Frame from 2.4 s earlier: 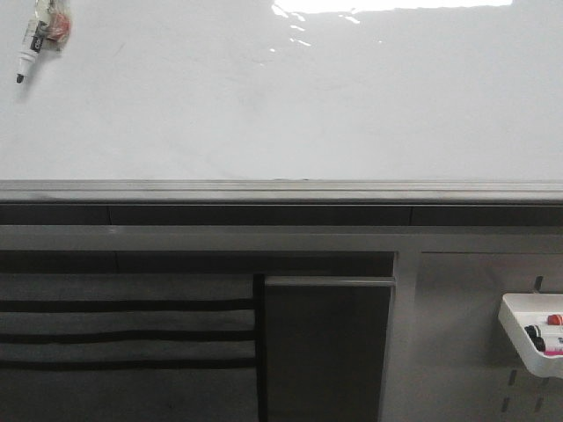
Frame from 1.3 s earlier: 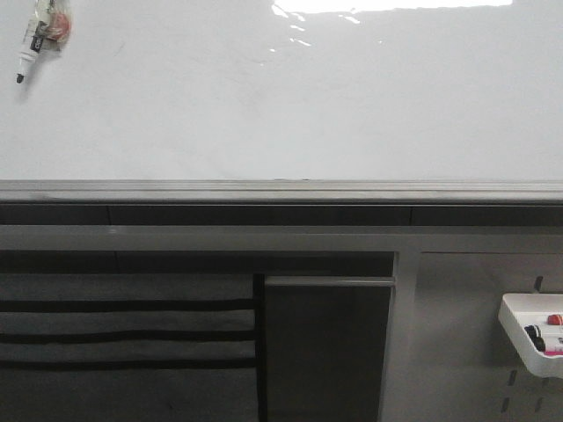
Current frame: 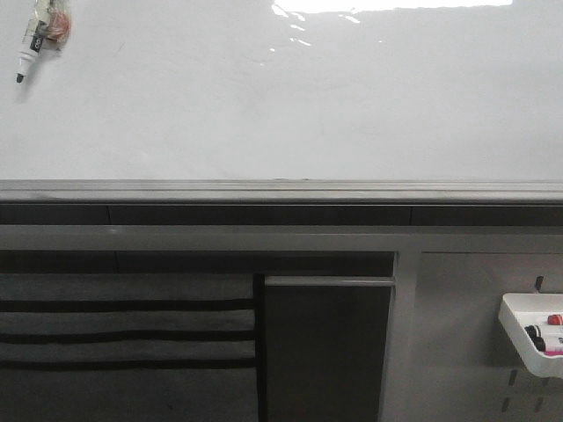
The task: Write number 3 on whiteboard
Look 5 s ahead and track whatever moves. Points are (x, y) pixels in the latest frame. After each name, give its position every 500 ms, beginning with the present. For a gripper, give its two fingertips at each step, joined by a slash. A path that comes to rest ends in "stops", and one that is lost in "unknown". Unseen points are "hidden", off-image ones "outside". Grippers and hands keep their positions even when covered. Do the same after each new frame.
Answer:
black marker with taped red magnet: (42, 22) (42, 22) (42, 22) (42, 22) (42, 22) (42, 22) (42, 21) (37, 19) (26, 23) (68, 49) (110, 76)
left gripper: outside outside outside outside outside outside (56, 65)/(49, 19) (43, 57)/(50, 26) (17, 69)/(12, 37) (40, 109)/(38, 55) (64, 149)/(63, 74)

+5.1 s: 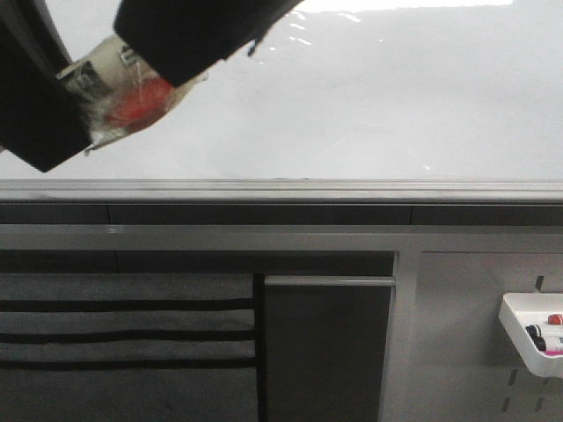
black marker with taped red magnet: (119, 81) (114, 82) (113, 84) (111, 87) (168, 62) (331, 47) (529, 56) (427, 22) (335, 33) (325, 56) (320, 65)
left gripper: (69, 156)/(69, 77) (62, 159)/(67, 79) (58, 160)/(66, 79) (56, 163)/(64, 81) outside outside outside outside outside outside outside
right gripper: (164, 77)/(121, 32) (144, 80)/(101, 35) (145, 83)/(104, 41) (155, 84)/(118, 45) (212, 58)/(182, 26) (266, 32)/(241, 7) outside (472, 11)/(451, 2) (365, 23)/(345, 15) (351, 48)/(330, 40) (346, 57)/(324, 49)

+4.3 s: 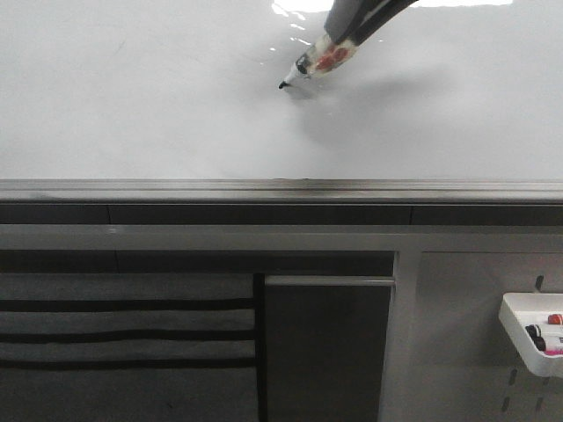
black marker with taped red magnet: (327, 52) (322, 61) (317, 71) (300, 81) (265, 94) (245, 90) (224, 70) (195, 46) (137, 41) (75, 49) (78, 59)
left gripper: outside outside outside outside outside (186, 139)/(190, 90) (176, 124)/(178, 82) (158, 100)/(158, 69) (120, 90)/(123, 53) (81, 94)/(87, 43) (90, 107)/(83, 58)
right gripper: (354, 44)/(333, 37) (348, 53)/(326, 46) (343, 62)/(320, 55) (328, 76)/(305, 63) (299, 96)/(276, 71) (282, 92)/(259, 63) outside outside outside outside outside

